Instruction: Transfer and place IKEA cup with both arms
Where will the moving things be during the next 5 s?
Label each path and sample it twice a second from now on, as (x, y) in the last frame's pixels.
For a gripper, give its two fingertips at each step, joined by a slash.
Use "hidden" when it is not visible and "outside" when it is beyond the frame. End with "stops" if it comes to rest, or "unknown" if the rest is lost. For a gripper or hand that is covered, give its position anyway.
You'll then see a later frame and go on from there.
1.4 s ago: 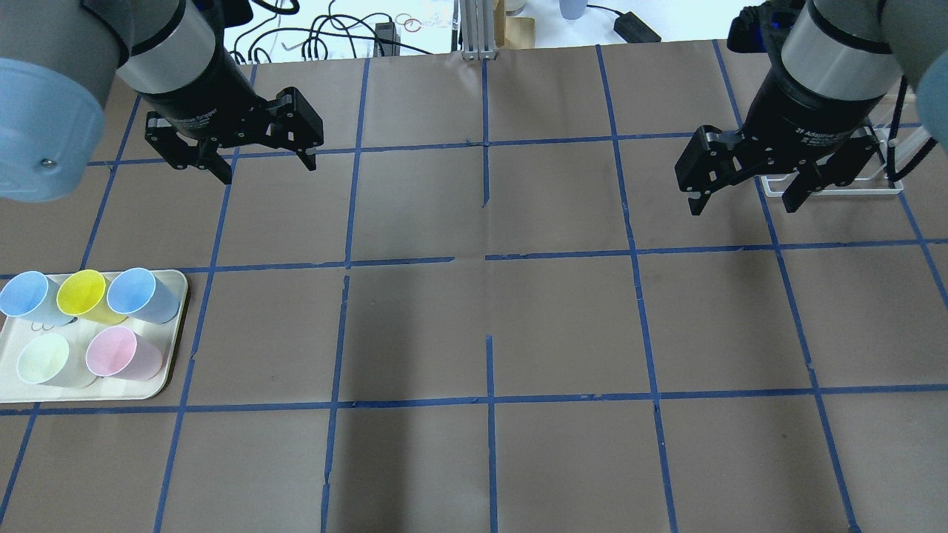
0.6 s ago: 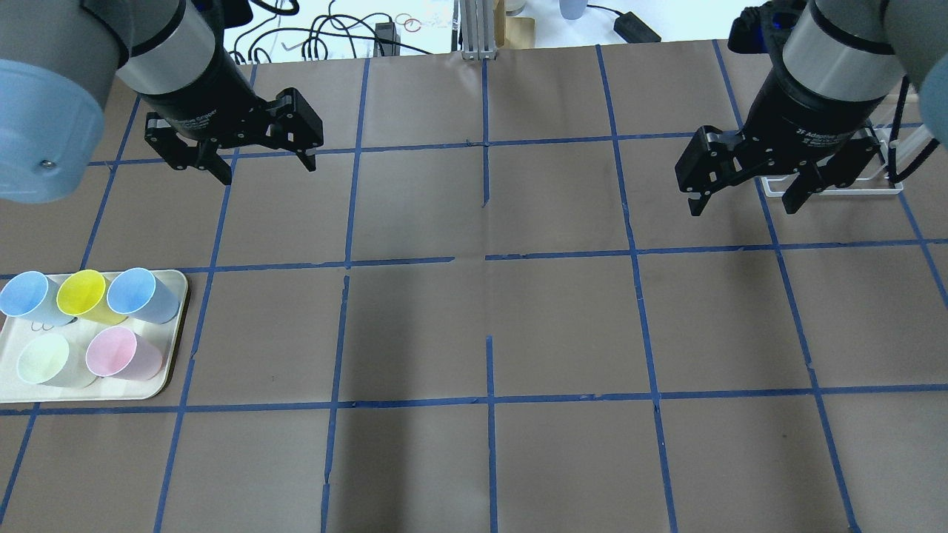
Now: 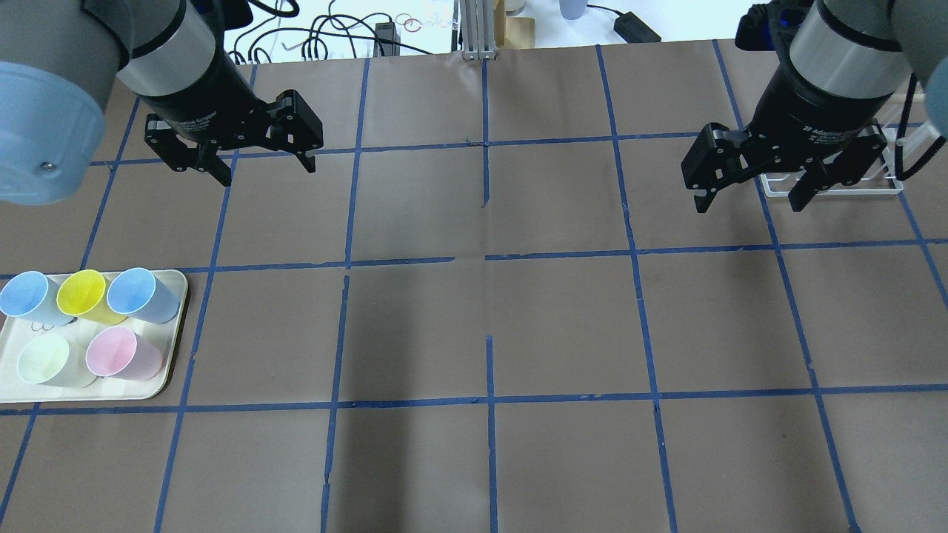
robot's right gripper: (704, 205)/(791, 203) (705, 203)/(793, 202) (737, 191)/(824, 192) (816, 175)/(898, 163) (868, 160)/(939, 137) (876, 150)/(937, 123) (853, 144)/(907, 119) (838, 149)/(888, 126) (832, 152)/(880, 129) (826, 158)/(873, 136) (824, 163)/(870, 141)

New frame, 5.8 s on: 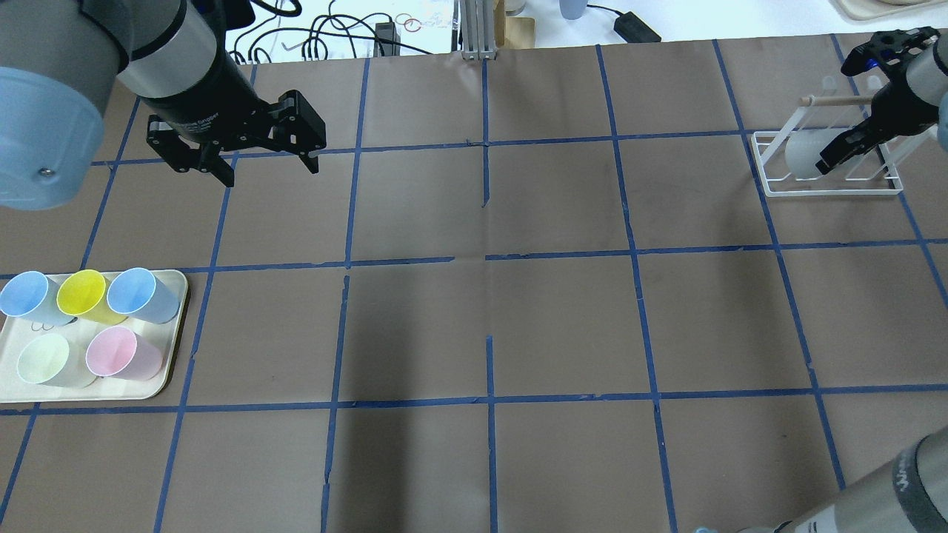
white plastic cup: (821, 152) (834, 143) (846, 137) (860, 131) (807, 131) (720, 135) (609, 119) (522, 97) (482, 106) (462, 118) (454, 123)
robot's left gripper: (235, 180)/(312, 167) (236, 182)/(313, 169) (238, 183)/(314, 170) (250, 186)/(323, 171) (242, 197)/(305, 181) (261, 217)/(305, 195) (344, 221)/(365, 182) (390, 165)/(393, 110) (421, 106)/(420, 37) (425, 95)/(425, 25) (427, 105)/(427, 35)
robot's right gripper: (832, 161)/(865, 145) (846, 152)/(881, 136) (863, 146)/(899, 128) (876, 142)/(914, 123) (878, 139)/(918, 118) (730, 151)/(758, 134) (583, 140)/(604, 135) (517, 111)/(533, 127) (489, 116)/(504, 140) (467, 131)/(483, 155) (461, 136)/(478, 161)

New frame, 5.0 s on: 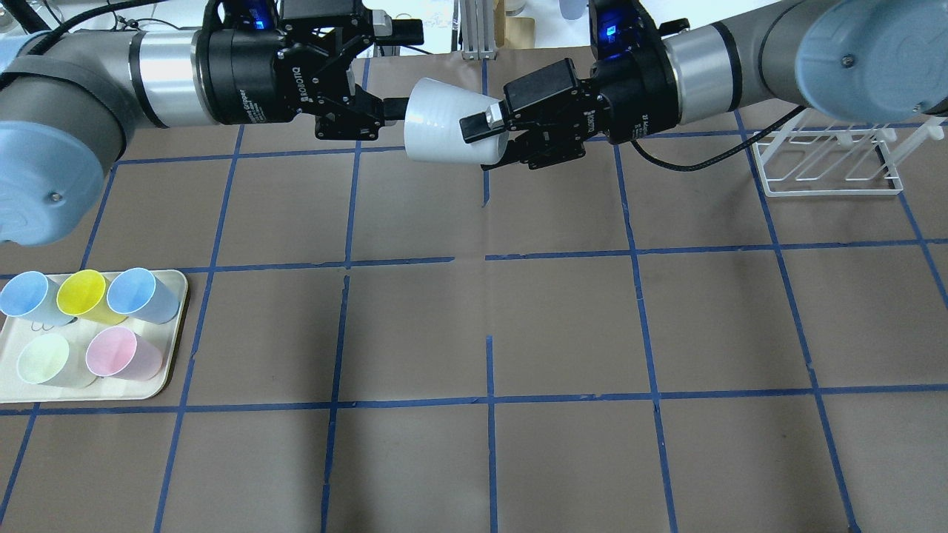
white plastic cup: (455, 123) (448, 126) (444, 127) (441, 126) (440, 122) (438, 117) (432, 126) (422, 141) (317, 187) (134, 238) hidden
robot's left gripper: (427, 104)/(427, 35) (431, 106)/(431, 43) (438, 101)/(439, 60) (439, 97)/(440, 67) (439, 93)/(440, 73) (439, 87)/(439, 77) (438, 83)/(438, 79) (430, 102)/(431, 99) (325, 167)/(327, 165) (152, 223)/(155, 223) (7, 268)/(10, 269)
robot's right gripper: (461, 136)/(478, 161) (456, 139)/(473, 163) (449, 143)/(468, 168) (449, 143)/(467, 168) (447, 136)/(465, 163) (445, 122)/(464, 155) (452, 111)/(476, 157) (523, 88)/(542, 136) (579, 114)/(606, 160) (626, 161)/(684, 196) (661, 197)/(741, 210)

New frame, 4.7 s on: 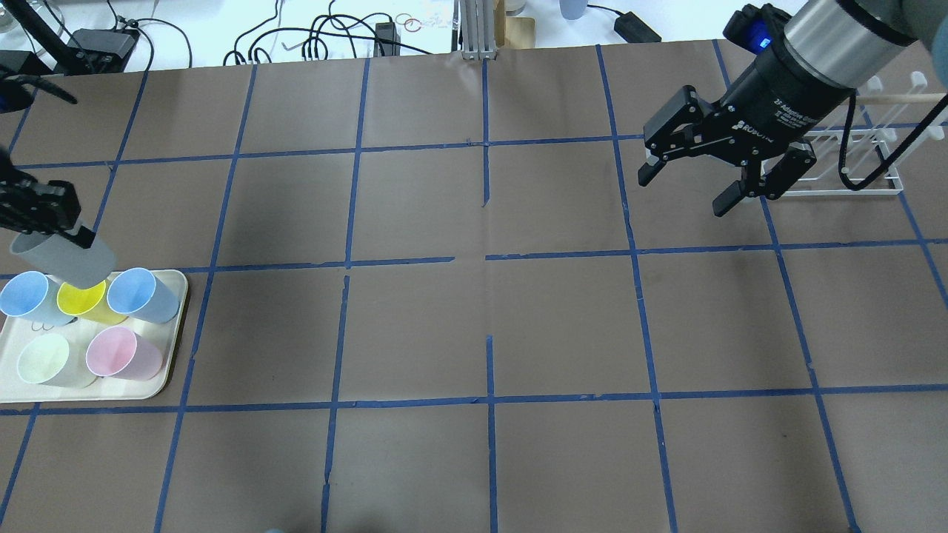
white plastic cup: (65, 255) hidden hidden (0, 341) (0, 350) stops
robot's left gripper: (85, 243)/(87, 242) outside outside outside outside outside outside outside (26, 260)/(93, 264) (150, 238)/(229, 231) (196, 196)/(275, 186)
robot's right gripper: (645, 181)/(714, 208) (663, 199)/(746, 212) (664, 214)/(747, 231) (677, 210)/(759, 222) (681, 206)/(765, 217) stops

